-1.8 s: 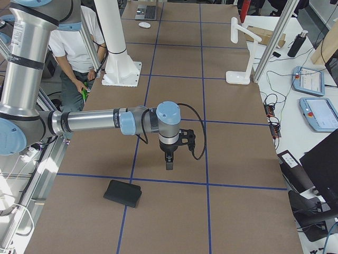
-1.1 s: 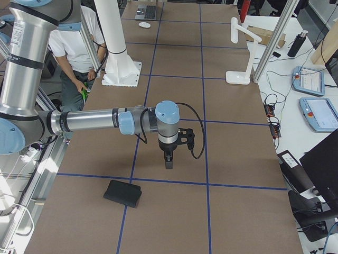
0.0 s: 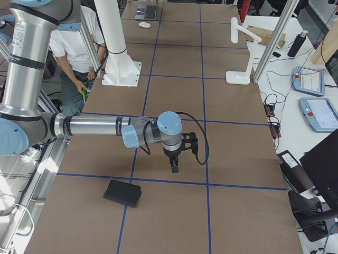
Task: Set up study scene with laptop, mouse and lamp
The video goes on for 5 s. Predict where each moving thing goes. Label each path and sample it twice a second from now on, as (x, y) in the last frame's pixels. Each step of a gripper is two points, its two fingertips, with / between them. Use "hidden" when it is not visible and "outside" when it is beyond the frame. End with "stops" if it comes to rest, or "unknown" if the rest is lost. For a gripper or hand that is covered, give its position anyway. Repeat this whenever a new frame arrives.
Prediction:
grey laptop: (148, 10) (148, 10) (148, 10) (148, 10) (148, 10) (148, 10) (148, 10) (149, 10) (151, 10) (152, 10) (160, 8)

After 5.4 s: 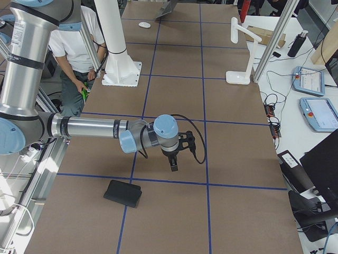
grey laptop: (167, 7) (181, 18) (195, 29) (195, 40) (191, 51) (188, 67) (191, 71) (195, 75) (198, 75) (201, 74) (203, 74)
robot's left gripper: outside outside (206, 4)/(206, 4) (204, 14)/(205, 14) (201, 26)/(202, 26) (201, 45)/(201, 45) (207, 54)/(208, 54) (212, 57)/(212, 57) (215, 59)/(215, 59) (217, 57)/(218, 57) (213, 56)/(221, 55)

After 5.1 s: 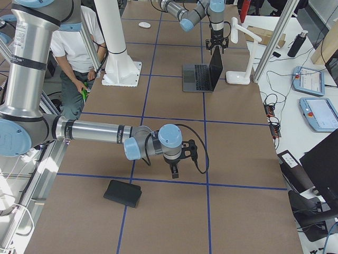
robot's left gripper: (211, 54)/(223, 52) (198, 38)/(210, 38) (187, 23)/(195, 26) (184, 15)/(188, 21) (187, 4)/(186, 10) outside/(186, 5) outside/(186, 4) outside stops
robot's right gripper: (173, 156)/(175, 174) (173, 156)/(175, 174) (165, 160)/(166, 178) (148, 175)/(154, 192) (138, 185)/(148, 200) (141, 188)/(153, 201) (137, 187)/(149, 201) (138, 184)/(147, 198) (137, 182)/(146, 197) (135, 180)/(143, 193) (135, 178)/(144, 191)

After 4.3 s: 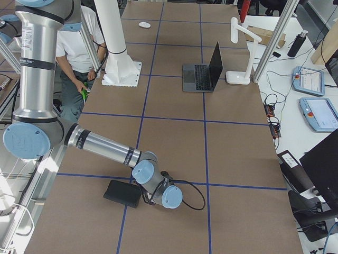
robot's right gripper: (135, 181)/(143, 194) (135, 179)/(143, 191) (137, 178)/(145, 191) (135, 182)/(144, 195) (134, 183)/(142, 196) (133, 185)/(142, 197) (131, 186)/(140, 199) (130, 187)/(139, 200) (128, 187)/(137, 200) (125, 188)/(133, 201) (124, 185)/(132, 198)

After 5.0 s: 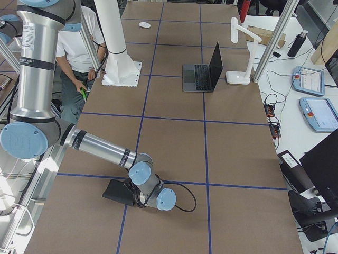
black mouse pad: (121, 193) (121, 193) (121, 193) (124, 192) (126, 191) (133, 185) (146, 173) (160, 162) (175, 153) (185, 140) (189, 128)
robot's right gripper: (124, 185)/(132, 198) (125, 183)/(133, 196) (129, 181)/(135, 194) (129, 183)/(133, 192) (132, 187)/(133, 187) (141, 179)/(141, 180) (147, 160)/(148, 160) (165, 148)/(165, 148) (180, 140)/(180, 140) (189, 121)/(189, 121) (194, 110)/(194, 110)

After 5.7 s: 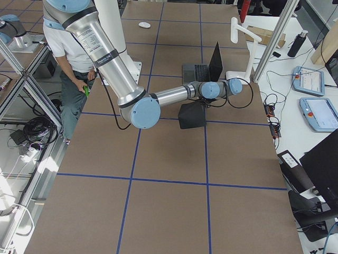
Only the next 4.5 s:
robot's left gripper: outside outside outside outside outside outside outside outside/(176, 2) (173, 6)/(171, 10) (169, 12)/(166, 16)
robot's right gripper: (197, 101)/(197, 101) (198, 98)/(199, 98) (200, 92)/(202, 96) (204, 81)/(208, 94) (211, 80)/(215, 93) (209, 90)/(212, 103) (204, 100)/(206, 113) (195, 111)/(197, 125) stops

